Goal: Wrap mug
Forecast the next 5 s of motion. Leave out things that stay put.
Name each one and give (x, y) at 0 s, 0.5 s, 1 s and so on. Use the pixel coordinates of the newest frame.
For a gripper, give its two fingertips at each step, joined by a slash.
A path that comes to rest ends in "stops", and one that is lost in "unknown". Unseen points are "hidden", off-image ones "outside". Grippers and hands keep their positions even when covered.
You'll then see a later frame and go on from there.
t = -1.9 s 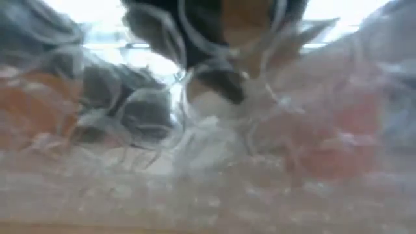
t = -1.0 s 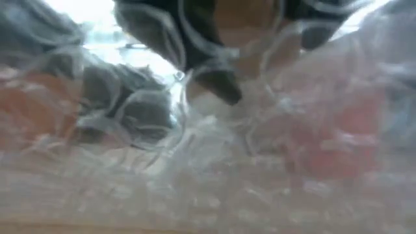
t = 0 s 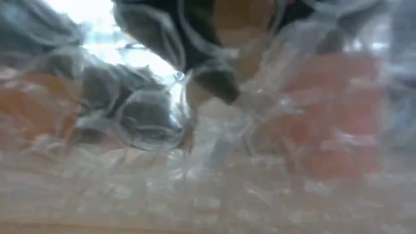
left gripper: (231, 104)/(239, 98) (234, 106)/(241, 100) (232, 102)/(239, 96) (229, 83)/(236, 77) (227, 64)/(233, 59) (224, 49)/(231, 44) outside outside outside outside outside
right gripper: (273, 34)/(318, 55) (259, 29)/(287, 58) (267, 38)/(292, 57) (270, 35)/(291, 48) (274, 32)/(290, 39) (274, 28)/(288, 35) (263, 24)/(281, 45) (257, 21)/(276, 52) outside outside outside

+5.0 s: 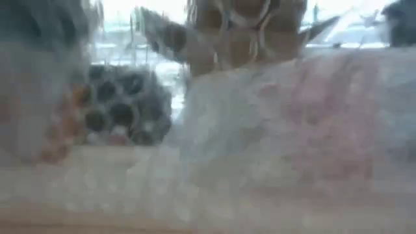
bubble wrap sheet: (216, 116) (214, 114) (214, 114) (214, 114) (218, 114) (266, 88) (277, 89) (272, 90) (268, 91) stops

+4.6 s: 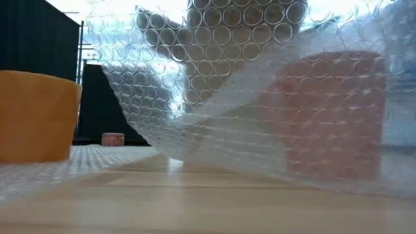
pink mug: (328, 115) (328, 115) (328, 115) (328, 115) (328, 115) (338, 113) (349, 110) (359, 108) (360, 107) stops
bubble wrap sheet: (266, 91) (266, 91) (266, 91) (266, 91) (270, 90) (272, 93) (274, 96) (276, 99) (278, 100) stops

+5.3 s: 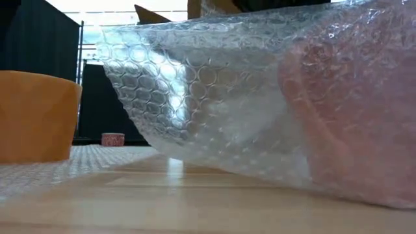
pink mug: (363, 106) (367, 106) (364, 107) (332, 108) (327, 108) (317, 108) (304, 108) stops
bubble wrap sheet: (280, 102) (274, 99) (265, 97) (243, 95) (241, 95) (236, 97) (229, 93) (232, 94) (228, 93) (225, 95) (224, 97)
left gripper: outside outside outside outside outside outside (29, 79)/(42, 73) outside (26, 77)/(39, 70) (20, 72)/(33, 67) (12, 70)/(25, 65)
right gripper: (306, 58)/(318, 57) (309, 55)/(322, 54) (317, 55)/(330, 54) (318, 58)/(332, 57) (321, 58)/(334, 57) (314, 56)/(327, 55) (286, 45)/(299, 45) (292, 50)/(306, 50) (275, 39)/(288, 39) (244, 38)/(259, 38) (233, 37)/(270, 33)

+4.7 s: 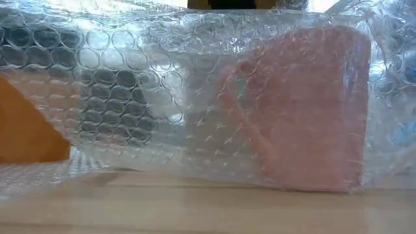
pink mug: (302, 109) (302, 109) (301, 109) (301, 109) (300, 109) (298, 109) (299, 108) (297, 107) (296, 106) (300, 106) (307, 102)
bubble wrap sheet: (224, 96) (224, 97) (229, 100) (233, 102) (254, 104) (280, 106) (294, 101) (298, 93) (300, 88) (304, 89) (309, 89)
left gripper: (16, 70)/(29, 65) (10, 70)/(23, 65) outside outside outside (109, 157)/(118, 151) (172, 140)/(174, 132) (214, 79)/(207, 76) (242, 53)/(231, 59) (248, 49)/(235, 56) (256, 37)/(243, 50)
right gripper: (231, 39)/(247, 39) (234, 36)/(286, 29) (256, 45)/(292, 41) (278, 53)/(298, 53) (284, 56)/(300, 56) (286, 57)/(300, 57) (287, 57)/(301, 57) (288, 56)/(303, 56) (291, 53)/(305, 53) (296, 42)/(311, 42) (309, 24)/(324, 24)

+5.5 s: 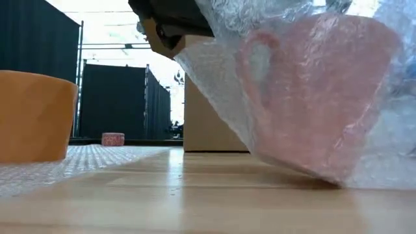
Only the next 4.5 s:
pink mug: (317, 96) (296, 107) (294, 108) (294, 108) (295, 108) (298, 106) (301, 100) (268, 100) (242, 107) (242, 107)
bubble wrap sheet: (315, 88) (306, 91) (304, 91) (304, 91) (305, 91) (307, 91) (309, 91) (294, 112) (275, 123) (272, 122)
left gripper: (270, 14)/(257, 38) (252, 51)/(240, 67) (248, 52)/(237, 69) (249, 52)/(238, 69) (251, 52)/(240, 68) (253, 48)/(241, 65) (251, 34)/(238, 54) (226, 22)/(212, 37) (205, 57)/(195, 68) (179, 75)/(170, 79)
right gripper: (325, 16)/(338, 16) (286, 10)/(299, 8) (289, 8)/(302, 7) outside (323, 22)/(337, 20) (312, 35)/(329, 33) (315, 46)/(331, 45) (312, 73)/(327, 72) (299, 88)/(312, 88) (299, 88)/(312, 88)

